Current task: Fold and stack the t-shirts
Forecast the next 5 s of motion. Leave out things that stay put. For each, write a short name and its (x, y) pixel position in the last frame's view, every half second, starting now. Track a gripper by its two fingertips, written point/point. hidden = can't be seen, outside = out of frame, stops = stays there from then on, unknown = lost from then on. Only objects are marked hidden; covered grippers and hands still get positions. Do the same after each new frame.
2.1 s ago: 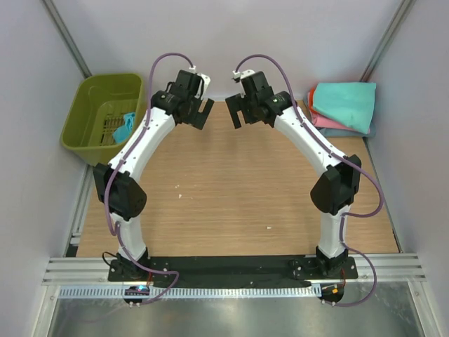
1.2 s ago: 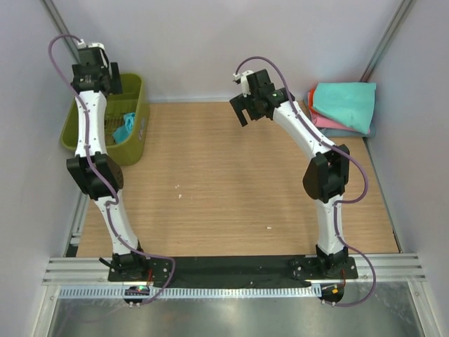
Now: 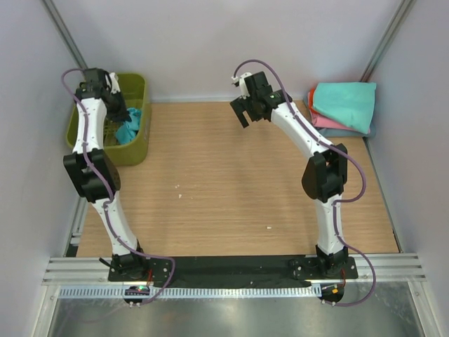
turquoise t-shirt: (128, 127) (133, 97) (239, 164) (255, 190) (255, 190) (255, 190) (256, 186) (258, 163) (263, 127) (274, 110) (274, 116)
robot's left gripper: (130, 119)/(130, 119) (141, 67)/(141, 67) (193, 75)/(216, 90) (182, 152)/(202, 158) (168, 144)/(188, 144) (168, 138)/(188, 138) (168, 137)/(188, 137) (163, 137)/(183, 136) (164, 135)/(184, 133) (165, 130)/(184, 127) (159, 125)/(179, 122)
robot's right gripper: (245, 121)/(264, 108) (251, 113)/(271, 98) (282, 102)/(307, 88) (268, 147)/(284, 129) (261, 172)/(274, 158) (260, 170)/(267, 163) (265, 172)/(266, 170) (258, 107)/(258, 107) (271, 68)/(271, 68) (307, 12)/(307, 12) (280, 53)/(280, 53)

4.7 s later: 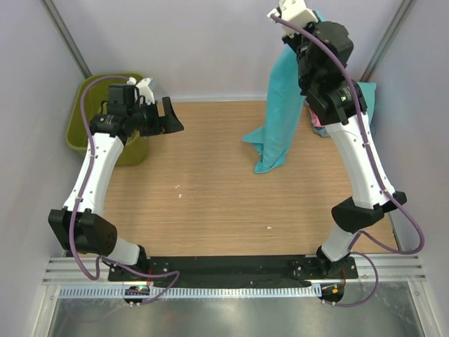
turquoise t-shirt: (283, 105) (265, 127) (247, 148) (235, 163) (235, 162) (236, 162) (248, 148) (262, 137) (261, 145) (260, 146) (259, 148)
robot's left gripper: (163, 130)/(182, 127) (152, 123)/(173, 120) (154, 126)/(174, 122) (165, 153)/(183, 148) (173, 150)/(191, 147) (172, 150)/(190, 148) (167, 140)/(186, 141) (180, 136)/(198, 138) (208, 144)/(223, 147) (219, 147)/(231, 150) (222, 154)/(222, 154)
robot's right gripper: (314, 22)/(314, 22) (221, 91)/(228, 81) (253, 93)/(265, 86) (251, 133)/(259, 128) (250, 137)/(258, 132) (257, 131)/(257, 131) (288, 55)/(288, 55) (288, 83)/(288, 83) (305, 121)/(305, 121) (305, 125)/(305, 125) (305, 125)/(305, 125)

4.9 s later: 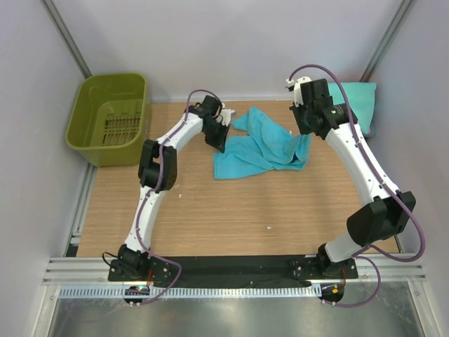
turquoise t-shirt: (260, 147) (247, 158) (242, 165) (242, 166) (242, 166) (242, 166) (240, 164) (238, 162) (236, 159) (236, 159) (236, 145)
robot's left gripper: (224, 151)/(224, 151) (204, 169)/(207, 171) (188, 172)/(196, 174) (156, 165)/(179, 171) (155, 160)/(178, 170) (155, 160)/(177, 171) (154, 162)/(176, 173) (161, 155)/(174, 157) (173, 161)/(184, 161) (175, 160)/(184, 161) (178, 157)/(178, 157)
robot's right gripper: (305, 125)/(305, 125) (314, 140)/(314, 140) (296, 120)/(316, 110) (239, 119)/(250, 108) (225, 123)/(234, 113) (220, 128)/(228, 121) (228, 122)/(228, 122) (241, 86)/(241, 86) (243, 81)/(243, 81) (246, 83)/(246, 83) (255, 87)/(255, 87)

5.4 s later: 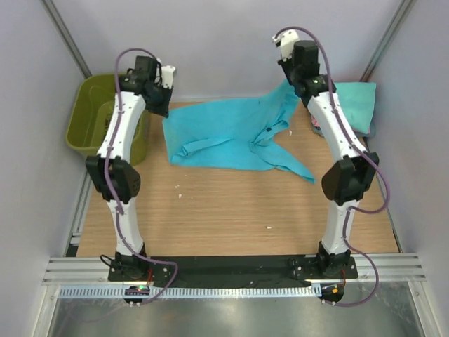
turquoise t-shirt: (235, 133) (259, 117) (268, 138) (255, 173) (244, 190) (238, 195) (241, 174) (240, 172) (239, 171) (239, 173) (240, 179)
robot's left gripper: (168, 116)/(168, 116) (159, 100)/(159, 100) (120, 100)/(120, 100) (118, 87)/(118, 87) (157, 151)/(157, 151) (167, 136)/(167, 136) (165, 126)/(165, 126) (164, 122)/(164, 122) (162, 120)/(162, 120) (158, 125)/(158, 125) (156, 137)/(156, 137)
robot's right gripper: (293, 67)/(293, 67) (334, 46)/(334, 46) (395, 79)/(395, 79) (414, 69)/(414, 69) (312, 131)/(312, 131) (293, 113)/(293, 113) (287, 103)/(287, 103) (284, 102)/(284, 102) (293, 96)/(293, 96) (299, 108)/(299, 108) (303, 121)/(303, 121)

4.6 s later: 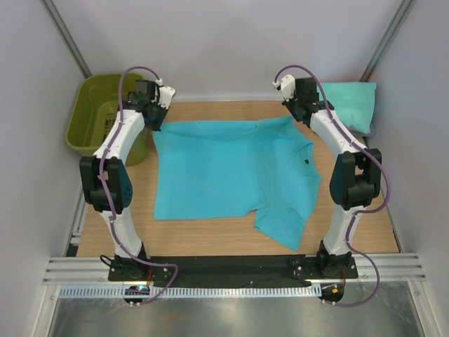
turquoise t-shirt: (239, 173) (241, 181) (241, 186) stops
robot's left gripper: (157, 128)/(157, 128) (156, 140)/(156, 140) (160, 151)/(160, 151) (161, 163)/(161, 163) (158, 148)/(165, 151) (169, 157)/(175, 158) (169, 166)/(175, 167) (169, 164)/(174, 165) (169, 165)/(174, 166) (168, 168)/(173, 169) (168, 163)/(173, 163)
robot's right gripper: (300, 110)/(300, 110) (303, 126)/(303, 126) (302, 141)/(302, 141) (296, 157)/(296, 157) (287, 152)/(292, 147) (283, 148)/(287, 145) (277, 153)/(281, 150) (272, 168)/(275, 166) (275, 171)/(278, 168) (265, 147)/(267, 145) (274, 177)/(276, 175)

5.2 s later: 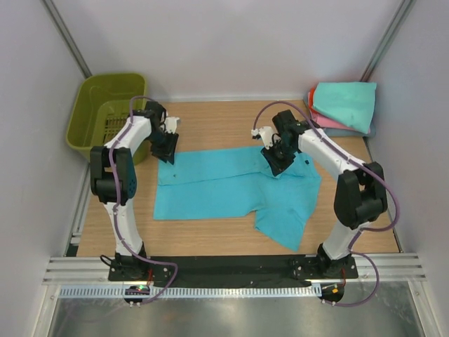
turquoise t-shirt: (243, 187) (243, 187) (242, 181) (242, 170) stops
robot's left gripper: (168, 163)/(174, 163) (171, 164)/(177, 164) (171, 157)/(176, 158) (166, 144)/(181, 149) (148, 120)/(174, 129) (152, 173)/(170, 184) (146, 170)/(165, 180) (147, 168)/(165, 177) (140, 180)/(159, 186) (148, 191)/(161, 192) (151, 194)/(160, 194)
robot's right gripper: (274, 175)/(276, 173) (281, 153)/(284, 151) (288, 150)/(291, 148) (288, 137)/(293, 134) (284, 151)/(296, 133) (283, 216)/(283, 198) (289, 227)/(287, 210) (292, 233)/(289, 216) (289, 221)/(289, 220) stops

